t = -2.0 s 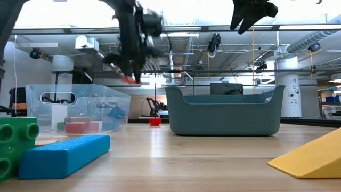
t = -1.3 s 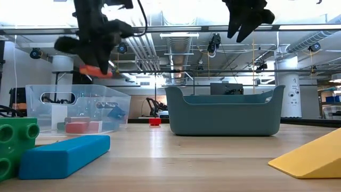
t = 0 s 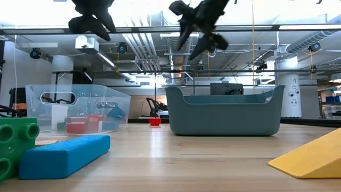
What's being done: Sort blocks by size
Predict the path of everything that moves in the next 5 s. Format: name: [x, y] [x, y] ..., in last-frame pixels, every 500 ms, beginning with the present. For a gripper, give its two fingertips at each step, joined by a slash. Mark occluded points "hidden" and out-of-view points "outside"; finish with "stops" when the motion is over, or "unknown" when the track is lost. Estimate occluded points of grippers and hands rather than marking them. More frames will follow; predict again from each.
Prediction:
small red block: [155, 122] [155, 122] [155, 122] [155, 122] [155, 122] [160, 108] [165, 95] [205, 29] [211, 107] hidden hidden
left gripper: [109, 41]/[115, 33] [98, 26]/[101, 18] [87, 16]/[88, 5] [88, 18]/[89, 7] [91, 21]/[91, 11] [92, 22]/[92, 13] [93, 23]/[94, 15] [95, 26]/[99, 15] outside outside outside
right gripper: [177, 51]/[190, 60] [151, 71]/[165, 75] [145, 92]/[163, 93] [143, 121]/[163, 121] [144, 125]/[162, 124] [152, 111]/[166, 111] [159, 98]/[170, 97] [207, 29]/[212, 27] [217, 50]/[221, 57] [222, 18]/[226, 31] [227, 9]/[231, 23]

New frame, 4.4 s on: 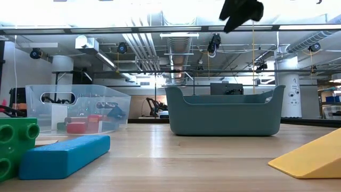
long blue block: [65, 156] [65, 156] [65, 156] [65, 156] [65, 156] [65, 156] [60, 156] [55, 154] [78, 34] [81, 85] [69, 105]
green studded brick: [16, 147] [16, 147] [16, 147] [16, 147] [16, 147] [16, 147] [11, 146] [2, 145] stops
plain wooden block: [36, 147] [36, 147] [36, 147] [36, 147] [36, 147] [36, 147] [31, 146] [9, 145] stops
left gripper: outside outside outside [72, 99]/[103, 88] [70, 116]/[110, 105] [74, 143]/[121, 139] [74, 149]/[111, 150] [72, 148]/[99, 151] [80, 34]/[100, 37] [85, 67]/[96, 64] outside
right gripper: [221, 20]/[225, 33] [225, 11]/[230, 25] [228, 7]/[232, 19] [225, 12]/[229, 17] [224, 14]/[227, 15] [223, 13]/[226, 15] [223, 13]/[226, 15] [222, 14]/[225, 16] [217, 2]/[222, 18] [217, 2]/[225, 19] outside

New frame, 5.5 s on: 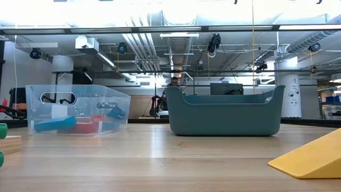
green arch block: hidden hidden hidden hidden [249, 25] [162, 37] [98, 64] [85, 95] [76, 114] stops
right gripper: outside outside outside outside [225, 26]/[259, 22] [146, 28]/[170, 34] [101, 40]/[117, 48] [143, 16]/[156, 27] [168, 2]/[180, 14] outside outside

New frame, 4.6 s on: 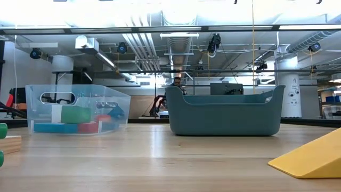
plain wooden block: [7, 145] [7, 145] [7, 145] [7, 145] [8, 141] [17, 105] [47, 35] [57, 86] [63, 116] stops
left gripper: outside [0, 38]/[22, 36] [0, 96]/[19, 95] [0, 133]/[11, 134] [0, 147]/[6, 150] [9, 107]/[15, 109] [52, 31]/[67, 36] [75, 56]/[88, 54] [89, 71]/[100, 65] outside outside

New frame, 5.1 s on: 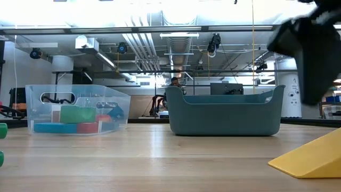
yellow triangular block: [315, 158] [315, 158] [305, 130] [276, 36] hidden hidden hidden hidden [91, 60] [77, 101] [76, 103]
left gripper: outside outside outside outside outside outside outside outside [88, 43]/[91, 47] [88, 55]/[87, 60] outside
right gripper: [309, 105]/[340, 107] [315, 157]/[340, 163] [305, 130]/[331, 134] [272, 26]/[293, 28] outside outside outside outside [145, 1]/[150, 0] [143, 3]/[148, 0] outside

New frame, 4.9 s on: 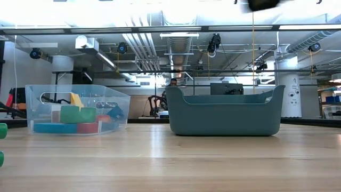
red toy brick: hidden hidden hidden hidden [337, 29] [314, 34] [277, 41] [240, 49] hidden hidden hidden
teal plastic bin: [225, 113] [225, 113] [225, 113] [225, 113] [225, 113] [221, 113] [214, 113] [207, 113] stops

